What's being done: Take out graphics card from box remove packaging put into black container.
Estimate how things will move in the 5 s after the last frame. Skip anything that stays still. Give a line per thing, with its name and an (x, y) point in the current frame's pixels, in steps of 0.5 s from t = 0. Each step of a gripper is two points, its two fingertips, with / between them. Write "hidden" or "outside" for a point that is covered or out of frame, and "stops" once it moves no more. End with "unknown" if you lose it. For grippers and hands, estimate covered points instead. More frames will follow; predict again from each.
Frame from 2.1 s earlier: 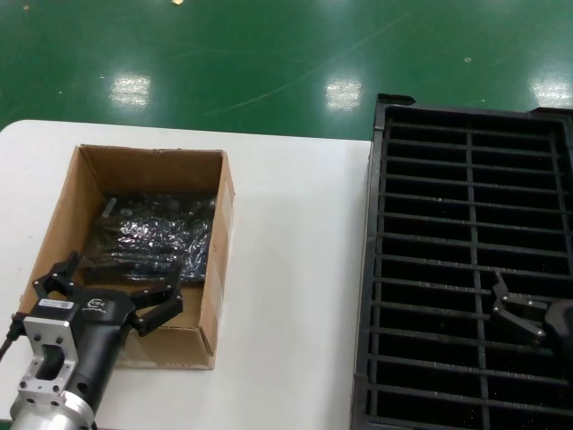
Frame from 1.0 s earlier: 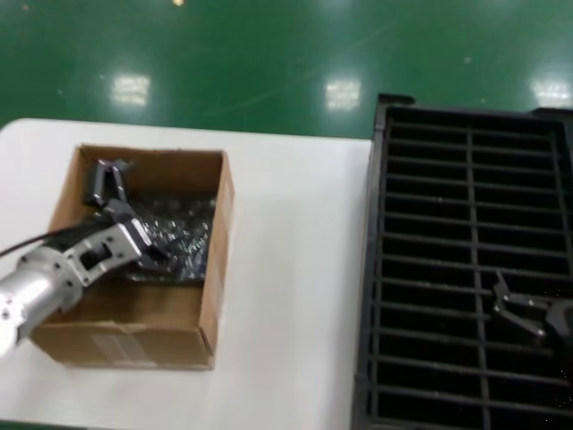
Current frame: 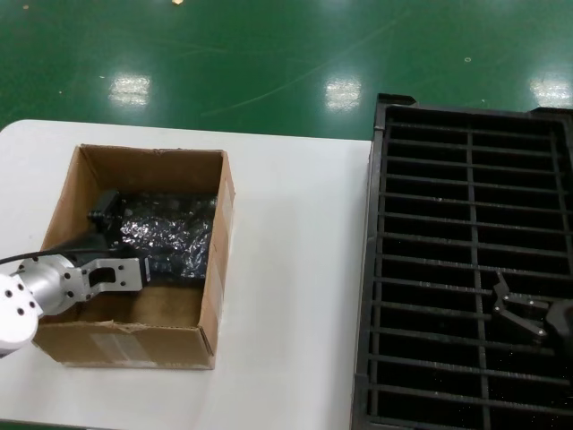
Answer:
robot's left gripper: (134, 201)/(144, 266) (142, 212)/(148, 252) (140, 212)/(143, 231) (128, 159)/(129, 166) (131, 169)/(133, 174) (149, 247)/(150, 258) (148, 251)/(148, 283) (149, 237)/(149, 288) (143, 235)/(143, 276) (134, 238)/(135, 254) (139, 255)/(140, 262)

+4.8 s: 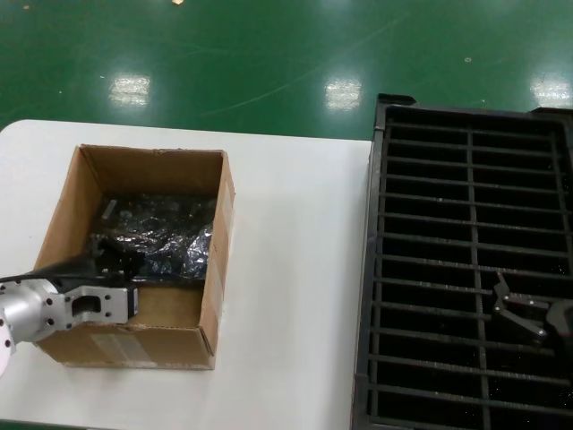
translucent anti-static bag: (156, 238) (156, 238) (156, 238) (156, 237) (156, 232) (156, 225) (146, 201) (136, 165) (164, 191) (192, 218) (214, 239)
graphics card: (151, 231) (151, 231) (151, 231) (151, 231) (151, 228) (149, 222) (137, 199) (120, 163) (147, 189) (174, 216) (195, 236)
robot's left gripper: (140, 255)/(140, 262) (139, 258)/(140, 269) (139, 240)/(141, 273) (138, 219)/(144, 262) (134, 219)/(139, 250) (133, 200)/(135, 211) (122, 165)/(124, 169) (112, 137)/(114, 142) (181, 190)/(183, 196) (202, 209)/(203, 215) (202, 209)/(203, 215)
robot's right gripper: (501, 274)/outside (501, 274)/outside (501, 274)/outside (501, 274)/outside (501, 274)/outside (501, 274)/outside (501, 274)/outside (501, 274)/outside (501, 274)/outside (500, 273)/outside (439, 228)/(536, 201)

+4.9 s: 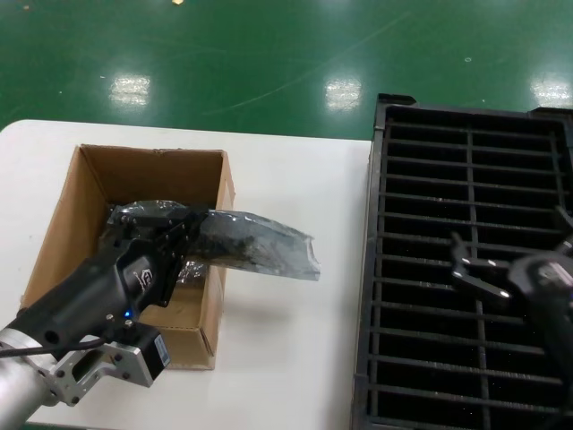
robot's right gripper: (457, 236)/(555, 214) (392, 241)/(482, 202) (343, 290)/(420, 240) (310, 311)/(362, 265) (320, 295)/(343, 273) (313, 271)/(320, 264) (296, 270)/(300, 266) (314, 261)/(317, 258) (315, 256)/(319, 253) (290, 266)/(293, 262) (284, 248)/(287, 244)

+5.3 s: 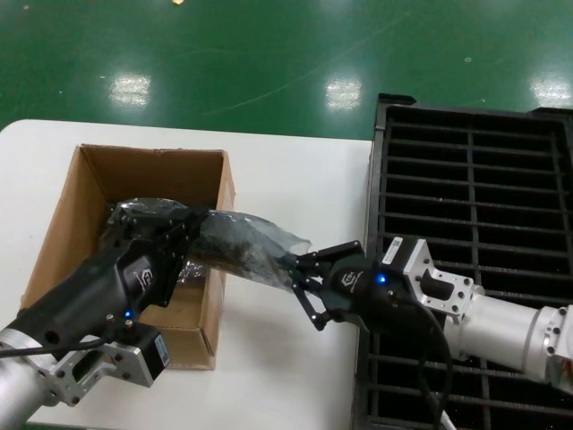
robot's right gripper: (271, 262)/(273, 259) (265, 267)/(269, 261) (256, 279)/(264, 267) (244, 293)/(273, 255) (242, 274)/(266, 250) (243, 264)/(251, 256) (249, 260)/(253, 256) (247, 267)/(254, 261) (234, 271)/(253, 255) (226, 263)/(247, 249) (239, 253)/(248, 247)

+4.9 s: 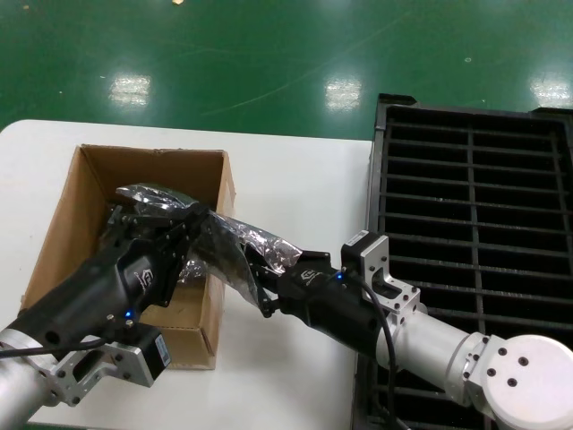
translucent anti-static bag: (208, 236) (211, 235) (216, 232) (220, 226) (225, 220) (228, 217) stops
graphics card: (196, 234) (205, 234) (228, 233) (292, 232) (357, 232) (427, 232) (430, 243) (427, 254) (424, 287) (452, 312) (444, 329)
robot's right gripper: (236, 254)/(246, 248) (244, 251)/(253, 246) (266, 251)/(274, 245) (322, 246)/(330, 239) (386, 245)/(395, 237) (477, 249)/(486, 240) (493, 249)/(502, 241) (485, 257)/(493, 247) (478, 284)/(484, 273) (505, 308)/(508, 296) (494, 320)/(497, 308)

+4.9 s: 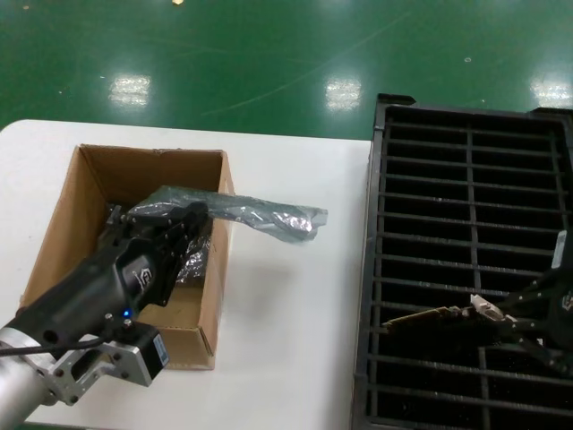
graphics card: (444, 329) (443, 329) (440, 338) (445, 345) (448, 337) (456, 330) (461, 336) (452, 338) (445, 344) (443, 352) (443, 352)
robot's right gripper: (496, 323)/(499, 310) (494, 320)/(497, 308) (489, 331)/(492, 319) (502, 348)/(504, 336) (503, 331)/(505, 319) (507, 324)/(510, 312) (518, 330)/(520, 319) (504, 331)/(505, 319) (475, 334)/(475, 320) (460, 338)/(461, 303) (492, 300)/(517, 231)

